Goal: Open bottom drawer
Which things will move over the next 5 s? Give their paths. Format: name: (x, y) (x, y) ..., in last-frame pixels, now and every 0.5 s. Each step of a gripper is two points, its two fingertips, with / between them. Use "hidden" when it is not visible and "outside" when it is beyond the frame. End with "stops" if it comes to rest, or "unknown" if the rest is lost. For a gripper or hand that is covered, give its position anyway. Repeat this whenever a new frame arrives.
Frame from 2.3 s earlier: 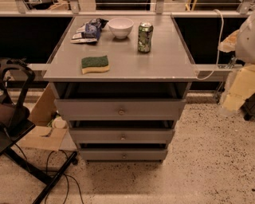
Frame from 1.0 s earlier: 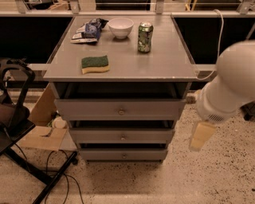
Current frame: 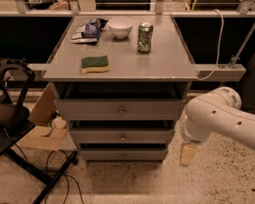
robot gripper with yellow fingers: (184, 165)/(185, 123) (174, 176)/(175, 133) (167, 179)/(168, 137) (161, 177)/(161, 137) (155, 175)/(155, 138) (150, 179)/(150, 147) (146, 183)/(146, 153) (144, 178)/(144, 148) (141, 174)/(142, 146) (140, 172)/(141, 148) (141, 167)/(140, 151)

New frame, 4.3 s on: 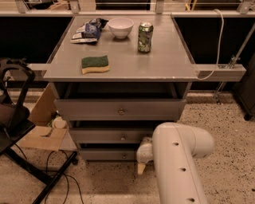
gray drawer with round knob: (123, 151) (123, 151) (123, 152) (123, 153) (123, 154) (123, 155) (123, 156) (123, 157) (123, 158) stops
robot gripper with yellow fingers: (140, 174)/(141, 147) (140, 168)/(140, 150) (141, 159)/(141, 152) (141, 159)/(141, 154) (141, 160)/(141, 155) (142, 161)/(142, 156) (143, 162)/(142, 158) (144, 164)/(143, 159) (144, 166)/(143, 161) (144, 168)/(144, 163) (145, 171)/(144, 165)

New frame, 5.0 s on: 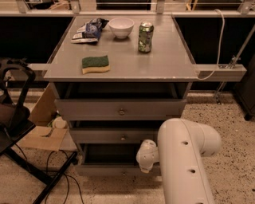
robot gripper with yellow fingers: (145, 171)/(144, 165) (145, 171)/(145, 166) (145, 172)/(145, 167) (146, 173)/(146, 169) (147, 175)/(147, 170) (148, 176)/(148, 171) (149, 177)/(148, 172) (148, 178)/(148, 171) (147, 184)/(148, 168) (146, 190)/(148, 165) (146, 194)/(148, 162)

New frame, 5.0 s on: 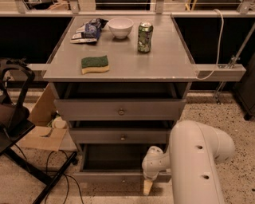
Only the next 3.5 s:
gray drawer with round knob: (123, 164) (123, 164) (123, 165) (123, 169) (124, 173) (124, 176) (124, 178) (124, 179)
robot gripper with yellow fingers: (146, 194)/(148, 162) (147, 190)/(148, 171) (148, 186)/(147, 176) (149, 187)/(148, 181) (152, 198)/(151, 191) (153, 201)/(152, 195) (154, 202)/(153, 200) (154, 202)/(153, 201)

